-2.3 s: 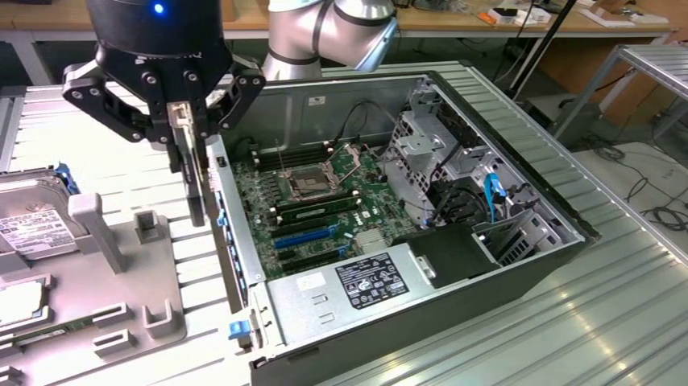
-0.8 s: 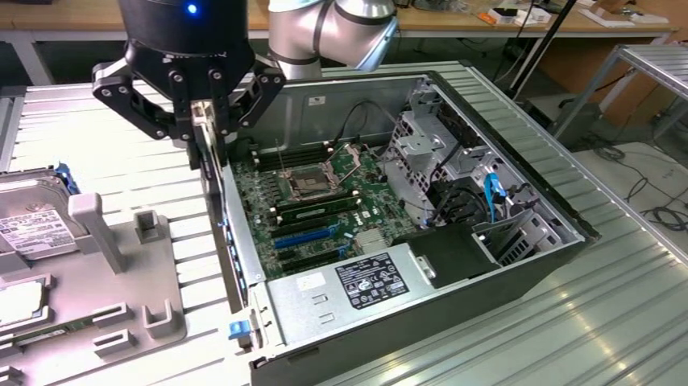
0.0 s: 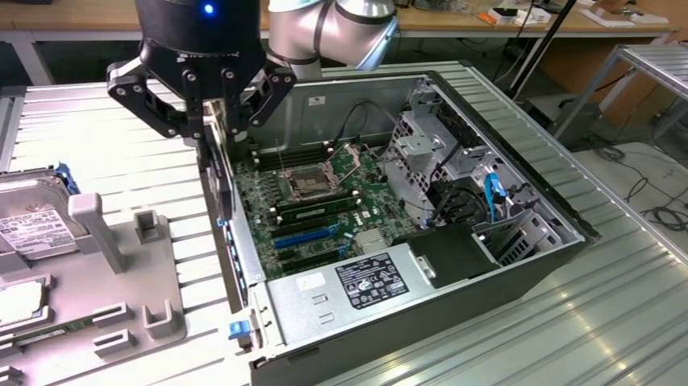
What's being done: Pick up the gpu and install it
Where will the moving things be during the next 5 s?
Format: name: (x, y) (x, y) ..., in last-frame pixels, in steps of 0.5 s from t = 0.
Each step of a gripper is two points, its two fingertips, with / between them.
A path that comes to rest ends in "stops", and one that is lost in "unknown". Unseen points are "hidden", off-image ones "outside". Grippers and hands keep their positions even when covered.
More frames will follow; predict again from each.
graphics card with black cooler: (221, 164) (230, 162) (235, 161) (242, 160) (249, 159) (257, 157) (265, 156) (273, 155) (280, 153) (287, 152) (293, 150)
gripper: (226, 155)/(207, 158) (234, 154)/(215, 157) (239, 153)/(221, 156) (245, 152)/(227, 155) (253, 151)/(235, 154) (260, 150)/(242, 153) (268, 149)/(250, 152) (276, 148)/(259, 150) (284, 147)/(267, 149) (291, 146)/(274, 148) (299, 145)/(283, 147)

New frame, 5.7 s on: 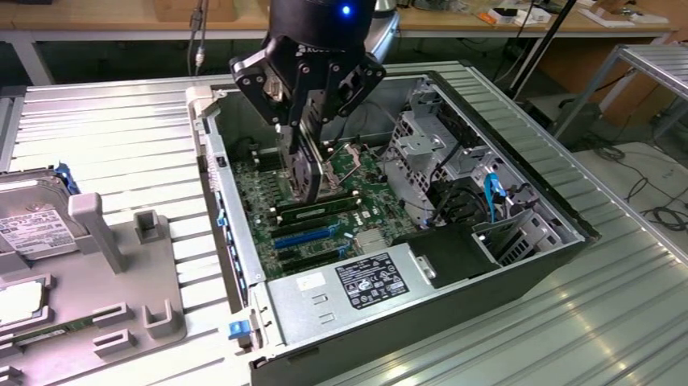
graphics card with black cooler: (303, 148) (313, 145) (322, 143) (331, 141) (339, 139) (347, 137) (355, 135) (362, 134) (370, 132) (376, 130) (381, 129)
gripper: (309, 143)/(293, 145) (317, 142)/(302, 144) (326, 141)/(311, 143) (337, 139)/(322, 141) (346, 138)/(332, 140) (358, 136)/(344, 138) (366, 135)/(352, 137) (375, 134)/(362, 135) (383, 132)/(370, 134) (393, 131)/(381, 133) (397, 130)/(384, 132)

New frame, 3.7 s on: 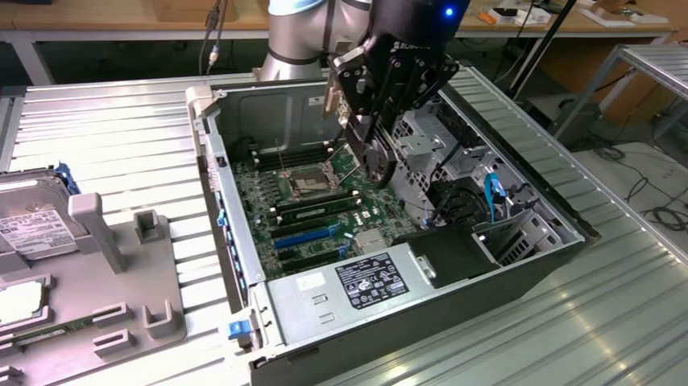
graphics card with black cooler: (365, 133) (373, 131) stops
gripper: (378, 133)/(364, 135) (387, 132)/(374, 134) (397, 131)/(384, 132) stops

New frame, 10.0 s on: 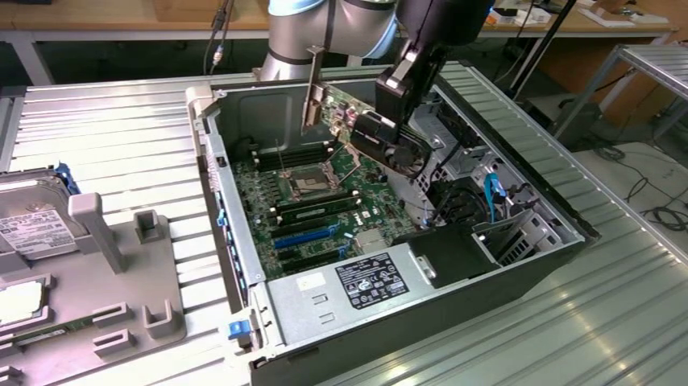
graphics card with black cooler: (365, 129) (364, 129) (363, 130) (362, 132) (362, 133) (361, 133) (360, 135) (360, 136) (360, 138) stops

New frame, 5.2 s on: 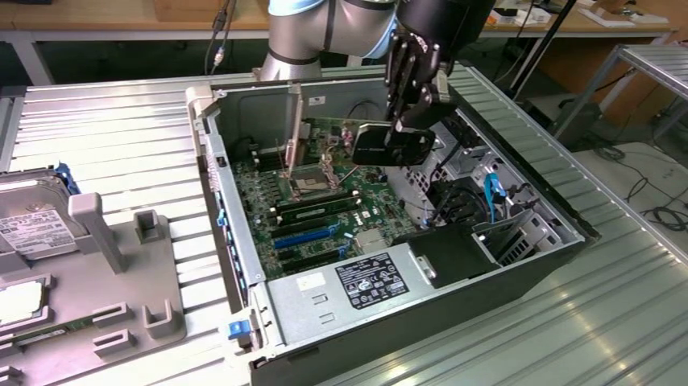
graphics card with black cooler: (360, 143) (361, 144) (361, 146) (362, 148) (361, 149) (360, 149) (359, 150) (357, 150) (354, 149) (349, 152) (343, 157)
gripper: (388, 131)/(392, 141) (388, 131)/(393, 141) (388, 132)/(394, 141) (388, 132)/(394, 142) (388, 134)/(394, 144) (386, 134)/(394, 143) (382, 127)/(389, 137) (381, 129)/(388, 139) (378, 129)/(385, 139) (374, 134)/(380, 144) (365, 139)/(371, 149)

